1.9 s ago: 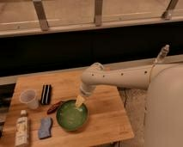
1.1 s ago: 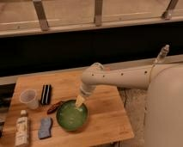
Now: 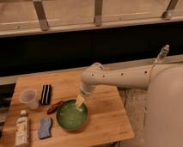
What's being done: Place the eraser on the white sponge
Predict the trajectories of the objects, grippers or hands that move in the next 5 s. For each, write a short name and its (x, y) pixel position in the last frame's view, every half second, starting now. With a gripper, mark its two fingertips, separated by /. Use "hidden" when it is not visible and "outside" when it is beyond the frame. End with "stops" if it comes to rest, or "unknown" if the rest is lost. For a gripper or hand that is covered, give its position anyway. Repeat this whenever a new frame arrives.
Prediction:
robot's right gripper: (77, 105)/(87, 91) (76, 104)/(87, 90) (67, 93)/(78, 80) (63, 91)/(74, 78) (65, 93)/(77, 83) (62, 95)/(78, 88) (59, 94)/(74, 86) (44, 91)/(59, 81) (36, 90)/(52, 80) (36, 90)/(52, 79) (38, 89)/(52, 79)

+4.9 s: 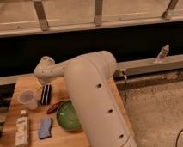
black eraser with white stripes: (46, 95) (46, 95) (44, 99) (47, 95) (51, 95) (54, 99) (58, 102) (54, 112) (51, 116) (46, 119) (41, 119)
green bowl: (72, 115) (72, 115) (72, 115) (72, 115) (73, 116) (73, 117) (74, 118) stops
robot's right gripper: (37, 89)/(52, 78) (37, 94)/(51, 84) (40, 95)/(46, 91) (42, 90)/(43, 89) (49, 84)/(49, 83) (59, 87)/(59, 87) (59, 91)/(60, 90) (49, 103)/(50, 102) (44, 111)/(45, 110) (42, 111)/(43, 110) (35, 112)/(36, 111)

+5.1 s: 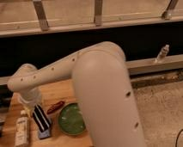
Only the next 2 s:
black eraser with white stripes: (41, 119) (42, 121) (39, 123) (42, 124) (44, 125)
robot's right gripper: (35, 112)/(37, 111) (37, 113)/(38, 112) (34, 116)/(35, 115) (31, 122)/(42, 114) (31, 124)/(49, 112)

